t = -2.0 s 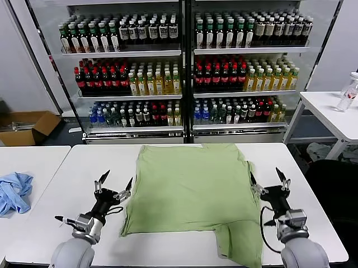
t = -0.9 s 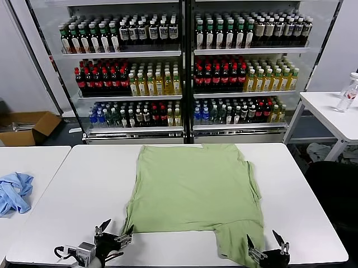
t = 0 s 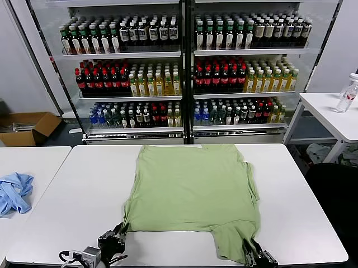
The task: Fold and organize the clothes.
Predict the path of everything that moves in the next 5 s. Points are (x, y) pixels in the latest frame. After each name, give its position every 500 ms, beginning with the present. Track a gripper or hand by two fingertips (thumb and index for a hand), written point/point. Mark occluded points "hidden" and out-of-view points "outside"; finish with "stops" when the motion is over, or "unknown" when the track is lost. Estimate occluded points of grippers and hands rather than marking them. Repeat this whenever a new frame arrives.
light green polo shirt: (195, 194) (194, 194) (189, 203) (186, 203) (186, 195) (187, 190) stops
human hand: outside outside (346, 180)/(344, 187) (346, 182)/(344, 187) (347, 186)/(343, 188) (346, 189)/(340, 187) (343, 186)/(336, 184) (345, 189)/(335, 190) (346, 190)/(340, 189) stops
robot's left gripper: (122, 226)/(126, 227) (122, 222)/(124, 222) (111, 235)/(112, 236) (106, 242)/(107, 242) (110, 214)/(111, 215) (116, 199)/(117, 200) (120, 193)/(123, 193) (110, 190)/(124, 193) (109, 201)/(130, 204) (108, 209)/(124, 212) (115, 213)/(118, 213)
robot's right gripper: (252, 245)/(248, 246) (254, 239)/(252, 240) (252, 247)/(250, 247) (253, 235)/(251, 235) (250, 212)/(249, 212) (247, 203)/(246, 203) (246, 200)/(244, 200) (258, 201)/(243, 202) (265, 209)/(242, 210) (257, 215)/(242, 215) (248, 215)/(246, 215)

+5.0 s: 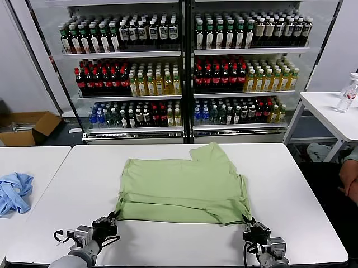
light green polo shirt: (186, 189) (185, 196) (183, 208) (182, 212) (182, 212) (182, 212) (182, 212) (182, 212) (182, 212) (176, 211) (177, 211)
human hand: (346, 193)/(338, 188) (347, 193)/(343, 189) (346, 194)/(337, 190) (345, 193)/(338, 190) (346, 194)/(341, 190) (347, 194)/(343, 191) (347, 195)/(341, 191) (347, 195)/(339, 192) (345, 197)/(337, 197) stops
robot's left gripper: (115, 213)/(118, 213) (113, 217)/(115, 217) (107, 236)/(108, 236) (99, 233)/(108, 236) (96, 205)/(118, 210) (98, 184)/(118, 189) (101, 175)/(120, 179) (106, 173)/(123, 176) (111, 176)/(122, 178) (117, 176)/(118, 177) (116, 175)/(117, 175)
robot's right gripper: (248, 215)/(246, 215) (251, 219)/(249, 219) (252, 234)/(250, 234) (263, 227)/(251, 229) (274, 194)/(249, 197) (250, 164)/(229, 166) (233, 150)/(214, 151) (226, 152)/(209, 153) (220, 156)/(208, 157) (214, 159)/(212, 159) (215, 157)/(214, 158)

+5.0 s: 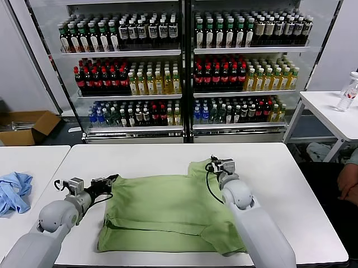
light green polo shirt: (177, 211) (178, 214) (178, 222) (178, 224) (178, 225) (178, 225) (177, 225) (175, 225) (148, 222) (121, 219) (143, 221)
robot's left gripper: (116, 175)/(117, 175) (116, 186)/(116, 186) (111, 197)/(112, 197) (110, 206)/(111, 206) (99, 200)/(109, 204) (93, 206)/(115, 208) (97, 218)/(115, 216) (107, 221)/(111, 220) (80, 207)/(81, 207) (59, 192)/(61, 193) (138, 204)/(139, 204)
robot's right gripper: (215, 157)/(214, 158) (228, 171)/(227, 171) (241, 187)/(240, 187) (243, 207)/(242, 207) (252, 211)/(242, 212) (260, 214)/(236, 217) (260, 214)/(235, 217) (259, 215)/(234, 217) (261, 213)/(236, 215) (265, 206)/(240, 209) (267, 208)/(242, 210)

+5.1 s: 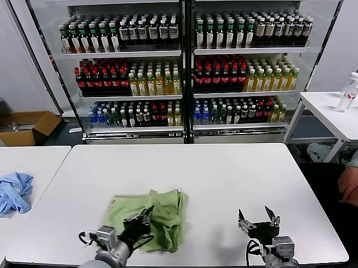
light green polo shirt: (147, 221) (150, 222) (150, 222) (150, 222) (150, 222) (137, 220) (104, 214) (70, 209) (78, 205) (131, 206) (150, 206)
human hand: (345, 199)/(340, 202) (348, 198)/(345, 196) (349, 197)/(347, 193) (349, 197)/(347, 193) (348, 197)/(345, 194) (347, 197)/(344, 195) stops
robot's left gripper: (147, 206)/(148, 206) (169, 205)/(172, 206) (155, 195)/(171, 196) (106, 205)/(128, 205) (104, 214)/(125, 213) (116, 218)/(127, 217) (120, 217)/(122, 217) (60, 197)/(61, 197) (53, 184)/(55, 184) (154, 198)/(155, 197) (171, 182)/(177, 181)
robot's right gripper: (267, 208)/(242, 210) (265, 209)/(240, 211) (265, 207)/(240, 209) (269, 208)/(244, 209) (269, 208)/(244, 209) (270, 208)/(245, 209) (272, 207)/(247, 208) (275, 206)/(249, 207) (273, 207)/(248, 207) (273, 206)/(248, 207) (273, 202)/(247, 203)

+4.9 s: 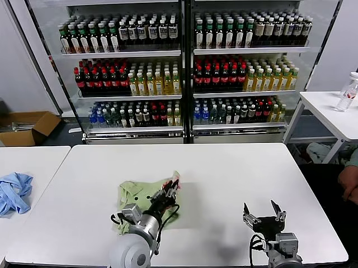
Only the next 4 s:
light green polo shirt: (150, 205) (152, 206) (155, 206) (157, 206) (166, 206) (193, 204) (204, 206) stops
human hand: (346, 199)/(343, 197) (346, 199)/(343, 197) (346, 199)/(343, 198) (346, 199)/(343, 198) (346, 199)/(343, 198) (346, 199)/(343, 198) (347, 199)/(343, 197) (347, 195)/(343, 192) (347, 192)/(342, 188)
robot's left gripper: (172, 186)/(175, 185) (142, 172)/(158, 172) (93, 175)/(117, 177) (83, 180)/(108, 182) (82, 182)/(106, 184) (90, 181)/(113, 183) (97, 177)/(120, 181) (102, 174)/(126, 179) (102, 169)/(126, 175)
robot's right gripper: (274, 203)/(248, 204) (252, 193)/(229, 195) (208, 193)/(189, 196) (191, 198)/(181, 200) (193, 194)/(191, 194) (223, 189)/(222, 190) (248, 190)/(235, 192) (267, 179)/(243, 184) (276, 171)/(252, 176)

